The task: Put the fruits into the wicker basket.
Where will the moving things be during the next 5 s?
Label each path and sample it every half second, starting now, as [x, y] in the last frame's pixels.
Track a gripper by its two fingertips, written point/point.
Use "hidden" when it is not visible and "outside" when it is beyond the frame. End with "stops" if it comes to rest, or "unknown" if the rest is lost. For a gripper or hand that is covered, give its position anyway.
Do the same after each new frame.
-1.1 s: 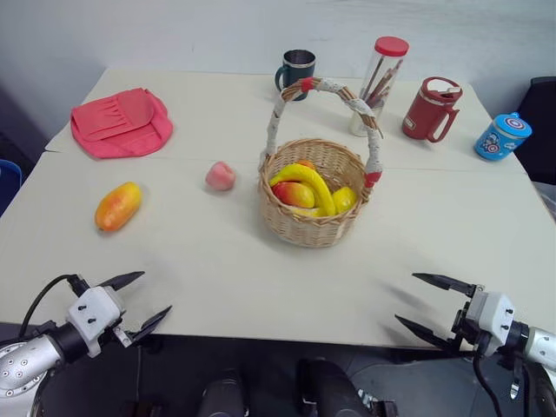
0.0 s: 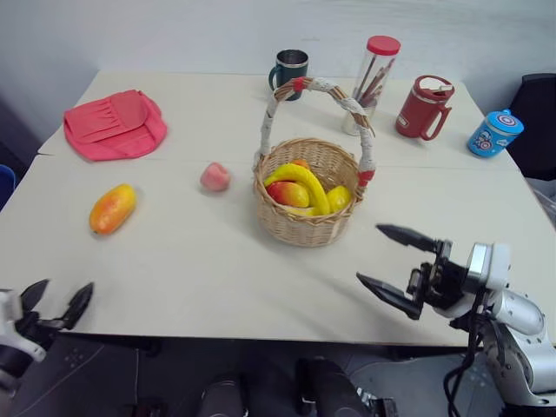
orange-yellow mango: [118, 206] [118, 206] [118, 206] [198, 181] [285, 161] [281, 169] [288, 169] stops
pink peach: [220, 176] [220, 176] [220, 176] [220, 176] [220, 176] [220, 176] [220, 176] [223, 174] [228, 171] [307, 168] [298, 197]
left gripper: [50, 279]/[94, 281] [49, 211]/[86, 211] [116, 196]/[129, 202] [188, 166]/[208, 181] [250, 146]/[270, 171] [180, 167]/[205, 194] [113, 186]/[145, 202] [193, 152]/[216, 167] [225, 160]/[242, 172] [301, 149]/[323, 177] [256, 142]/[272, 182]
right gripper: [375, 226]/[356, 273] [358, 188]/[333, 244] [347, 182]/[324, 239] [350, 176]/[324, 231] [357, 174]/[329, 226] [385, 162]/[351, 212] [436, 121]/[395, 169] [424, 124]/[385, 175] [415, 130]/[376, 182] [417, 133]/[378, 182] [396, 157]/[369, 190]

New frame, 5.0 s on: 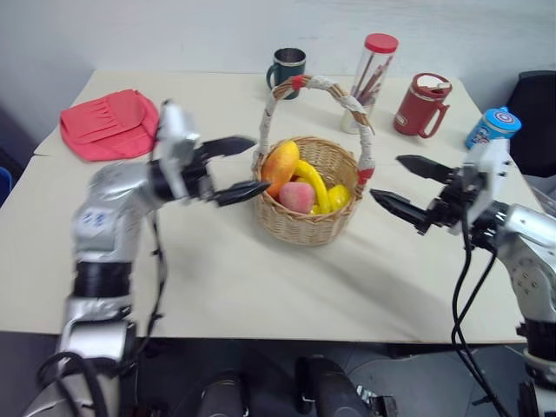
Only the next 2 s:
orange-yellow mango: [288, 169] [297, 175] [357, 173] [448, 165] [467, 168]
pink peach: [298, 197] [308, 205] [360, 205] [429, 187] [436, 176]
wicker basket: [314, 181] [324, 188] [383, 193] [458, 192] [463, 194]
left gripper: [256, 142]/[272, 182] [212, 158]/[228, 203] [237, 156]/[250, 201] [230, 176]/[242, 215] [190, 202]/[205, 235]
right gripper: [396, 157]/[369, 190] [373, 167]/[360, 186] [419, 185]/[413, 192] [507, 198]/[485, 212] [528, 209]/[485, 235]

